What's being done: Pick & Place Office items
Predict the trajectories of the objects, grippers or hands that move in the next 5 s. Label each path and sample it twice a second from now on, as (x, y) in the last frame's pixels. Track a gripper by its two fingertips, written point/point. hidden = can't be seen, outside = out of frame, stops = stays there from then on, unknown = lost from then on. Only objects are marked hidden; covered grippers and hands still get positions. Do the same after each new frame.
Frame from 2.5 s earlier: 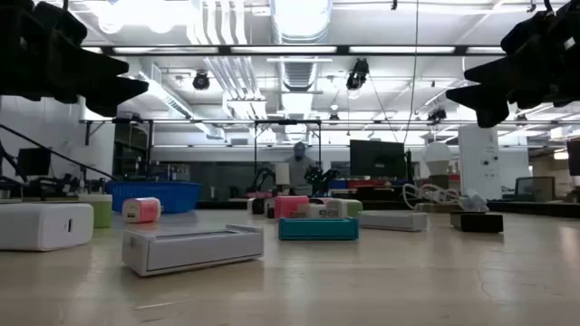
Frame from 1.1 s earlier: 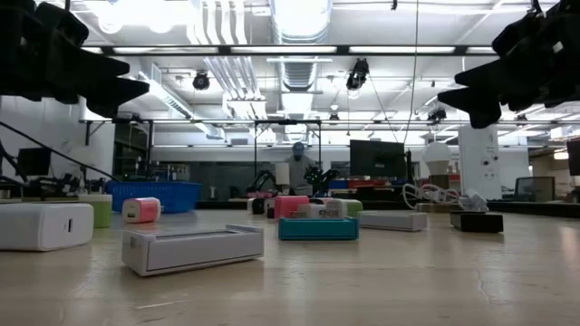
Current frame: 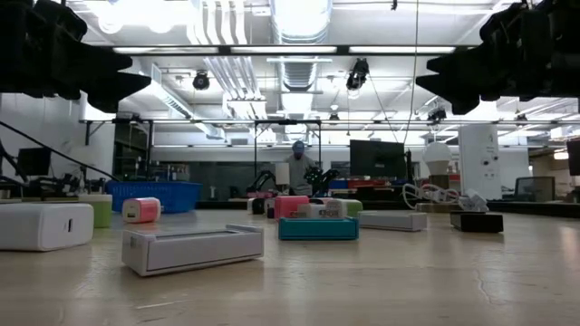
pink and white USB charger: (141, 210) (141, 210) (141, 210) (141, 210) (141, 210) (142, 210) (144, 210) (151, 210) (158, 210) (193, 168) (246, 97)
robot's left gripper: (151, 80)/(131, 63) (165, 73)/(146, 56) (174, 127)/(172, 117) (147, 164)/(157, 160) (145, 185)/(159, 187) (132, 201)/(146, 208) (143, 213)/(159, 218) (141, 215)/(154, 220) (143, 219)/(146, 223) (227, 185)/(227, 187) (253, 101)/(251, 96)
robot's right gripper: (424, 68)/(414, 83) (414, 71)/(405, 85) (406, 85)/(397, 99) (405, 85)/(397, 100) (407, 88)/(398, 104) (410, 84)/(399, 101) (410, 84)/(399, 101) (411, 83)/(400, 101) (411, 83)/(400, 101) (411, 84)/(400, 101) (400, 52)/(385, 71)

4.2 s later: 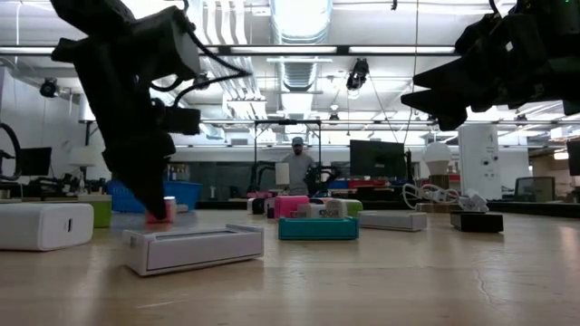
pink and white USB charger: (160, 210) (214, 139) (256, 97) (281, 98) (299, 91) (301, 87) (298, 91) (295, 96) (295, 98) (295, 100) (305, 106)
robot's left gripper: (165, 216)/(166, 220) (257, 142)/(257, 140) (259, 88)/(256, 83) (291, 103)/(289, 99) (307, 92)/(306, 88) (308, 89)/(308, 85) (306, 95)/(306, 91) (305, 95)/(305, 92) (306, 96)/(305, 92) (304, 104)/(303, 100) (298, 107)/(296, 93)
robot's right gripper: (411, 83)/(400, 101) (414, 83)/(402, 100) (349, 61)/(340, 79) (296, 76)/(293, 90) (302, 72)/(295, 90) (306, 68)/(296, 87) (292, 81)/(287, 94) (290, 85)/(286, 95) (292, 88)/(288, 97) (293, 87)/(289, 96) (295, 86)/(291, 92)

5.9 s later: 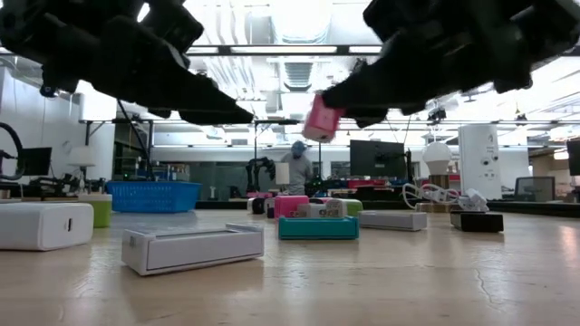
pink and white USB charger: (324, 118) (444, 79) (541, 49) hidden hidden hidden hidden hidden hidden hidden hidden
robot's left gripper: (249, 121)/(229, 109) (241, 133)/(221, 127) (239, 135)/(221, 130) (239, 136)/(221, 130) (239, 135)/(222, 129) (239, 136)/(221, 130) (239, 136)/(221, 130) (239, 137)/(225, 132) (217, 172)/(215, 170) (166, 154)/(158, 155) (113, 175)/(104, 183)
robot's right gripper: (326, 99)/(318, 106) (428, 67)/(405, 85) outside/(551, 37) outside outside outside outside (509, 89)/(455, 97) (415, 63)/(396, 60) (425, 74)/(402, 69) (438, 83)/(411, 78)

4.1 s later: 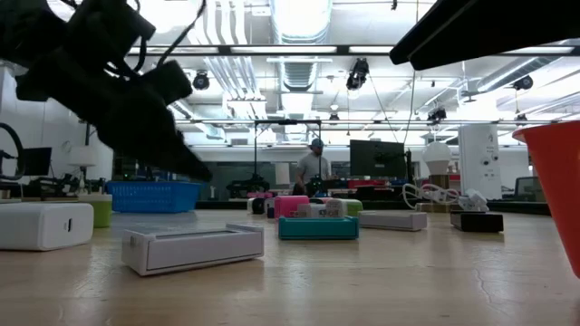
green and white USB charger: (95, 211) (95, 211) (95, 211) (95, 211) (95, 211) (95, 211) (95, 211) (95, 211) (96, 211) (99, 211) (118, 184)
robot's left gripper: (207, 183)/(205, 182) (145, 154)/(135, 156) (105, 182)/(94, 190) (103, 190)/(86, 196) (105, 202)/(90, 211) (100, 217)/(87, 224) (95, 219)/(80, 225) (104, 207)/(89, 212) (108, 205)/(96, 211) (106, 206)/(99, 209) (115, 202)/(109, 206)
robot's right gripper: (416, 64)/(396, 60) (431, 79)/(406, 74) (441, 83)/(412, 79) (443, 84)/(413, 80) stops

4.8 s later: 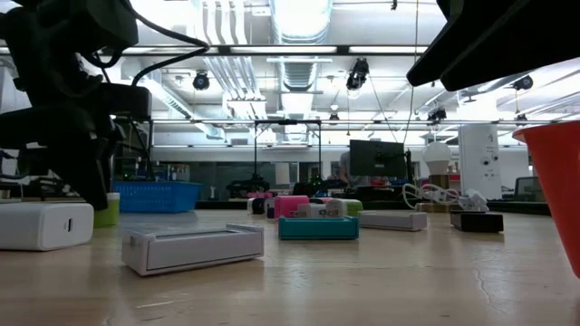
green and white USB charger: (102, 210) (141, 146) (180, 82) (228, 33) (270, 14) (282, 11) (293, 14) (303, 18) (305, 28) stops
robot's left gripper: (111, 204)/(104, 208) (162, 157)/(159, 157) (199, 55)/(192, 46) (242, 36)/(236, 29) (272, 2)/outside (286, 7)/outside (303, 20)/(301, 10) (303, 23)/(302, 13) (303, 31)/(302, 22) stops
robot's right gripper: (446, 85)/(415, 82) (446, 90)/(415, 88) outside/(384, 17) outside/(327, 16) (326, 24)/(319, 41) (322, 26)/(318, 43) (322, 25)/(318, 43) (324, 23)/(318, 41) (323, 25)/(317, 43) (312, 30)/(309, 47) (305, 34)/(303, 46)

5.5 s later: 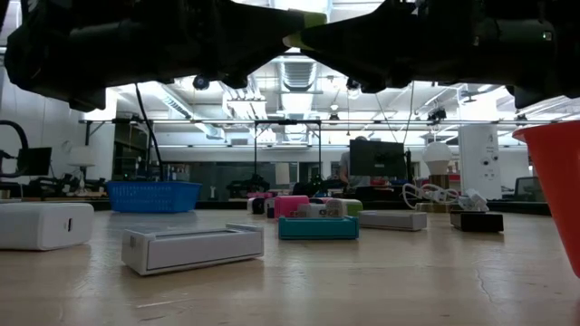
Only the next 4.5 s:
green and white USB charger: (304, 30) (305, 27) (305, 27) (307, 25) (327, 42) (433, 26) hidden hidden hidden hidden
robot's left gripper: (304, 33)/(303, 23) (306, 33)/(305, 23) (306, 31)/(304, 21) (294, 10)/outside (247, 57)/(216, 27) (229, 103)/(205, 88) (228, 109)/(208, 96) stops
robot's right gripper: (304, 39)/(302, 47) (306, 34)/(304, 42) (306, 34)/(304, 42) (305, 31)/(304, 40) (331, 52)/(326, 60) (436, 29)/(417, 47) outside outside outside outside

